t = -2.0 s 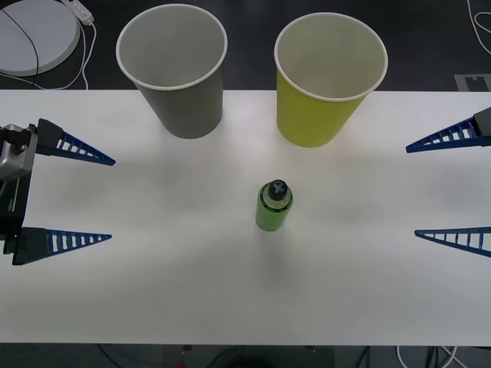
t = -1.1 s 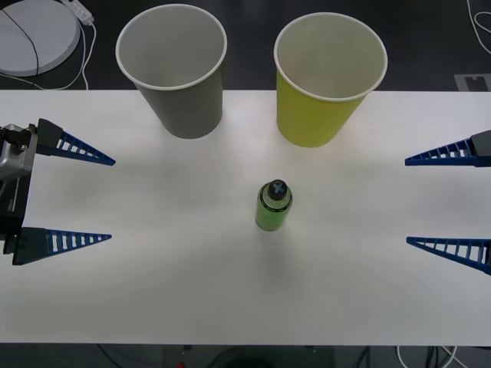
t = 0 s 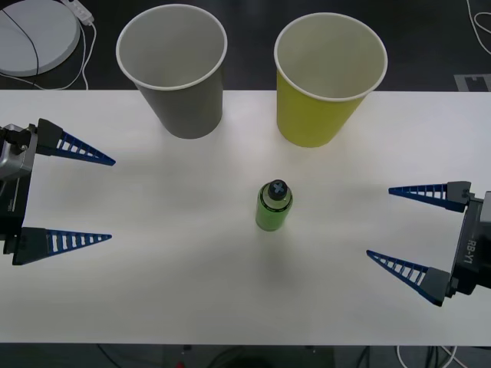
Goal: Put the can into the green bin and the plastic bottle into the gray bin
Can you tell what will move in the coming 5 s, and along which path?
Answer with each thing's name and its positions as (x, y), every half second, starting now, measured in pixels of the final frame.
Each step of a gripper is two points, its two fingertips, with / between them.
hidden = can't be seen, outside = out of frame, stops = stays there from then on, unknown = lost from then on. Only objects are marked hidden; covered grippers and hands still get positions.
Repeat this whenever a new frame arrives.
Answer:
robot's right gripper: (371, 252)/(390, 194) (352, 257)/(376, 202) (334, 258)/(357, 205) (322, 253)/(345, 203) (306, 247)/(331, 201) (288, 237)/(314, 192) (275, 229)/(302, 186) (264, 225)/(291, 183) (253, 221)/(281, 180) (249, 222)/(276, 180) (258, 206)/(266, 194)

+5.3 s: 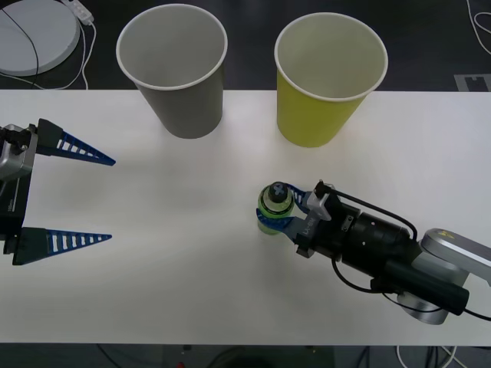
green plastic bottle with black cap: (275, 209) (278, 204) (280, 193) (282, 183) (284, 173) (284, 162) (280, 146) (275, 130) (267, 104) (258, 75) (244, 49)
robot's right gripper: (260, 204)/(265, 195) (262, 198)/(268, 189) (264, 185)/(271, 176) (266, 173)/(274, 165) (270, 164)/(280, 156) (265, 150)/(276, 142) (261, 134)/(272, 127) (255, 115)/(267, 108) (243, 83)/(256, 78) (238, 52)/(251, 47) (221, 28)/(234, 24)

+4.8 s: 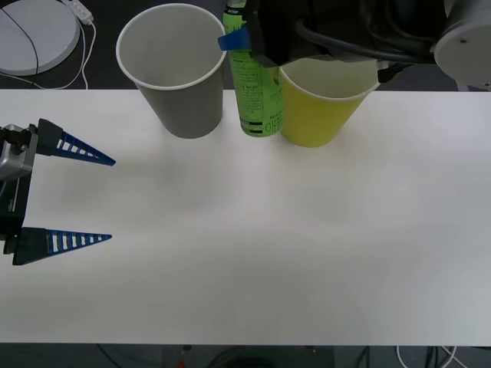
green plastic bottle with black cap: (253, 57) (231, 37) (209, 16) (192, 1) (188, 1) (183, 0) (177, 0) (171, 0) (175, 54) (182, 93) (184, 97)
robot's right gripper: (231, 37)/(244, 33) (204, 11)/(217, 8) outside outside outside outside outside outside outside outside outside

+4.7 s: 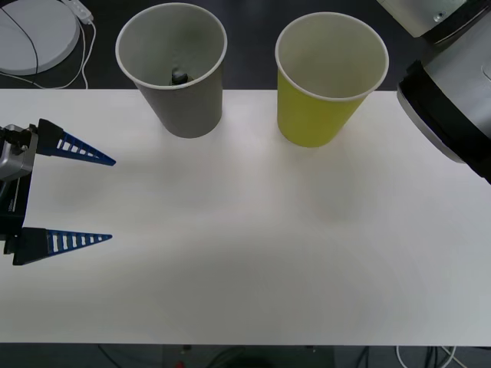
robot's right gripper: outside outside outside (162, 4)/outside (167, 5)/outside (165, 9)/outside (164, 30)/(224, 14) (175, 57)/(225, 38) (218, 108)/(247, 77) (284, 153)/(289, 106) (338, 170)/(327, 112)

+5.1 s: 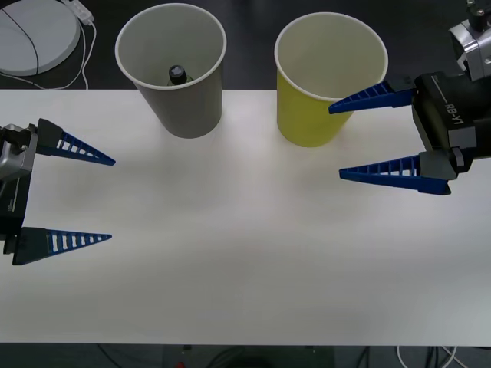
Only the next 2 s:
robot's right gripper: (342, 170)/(331, 111) (381, 198)/(366, 131) (415, 229)/(396, 152) (431, 243)/(411, 159) (437, 247)/(416, 162)

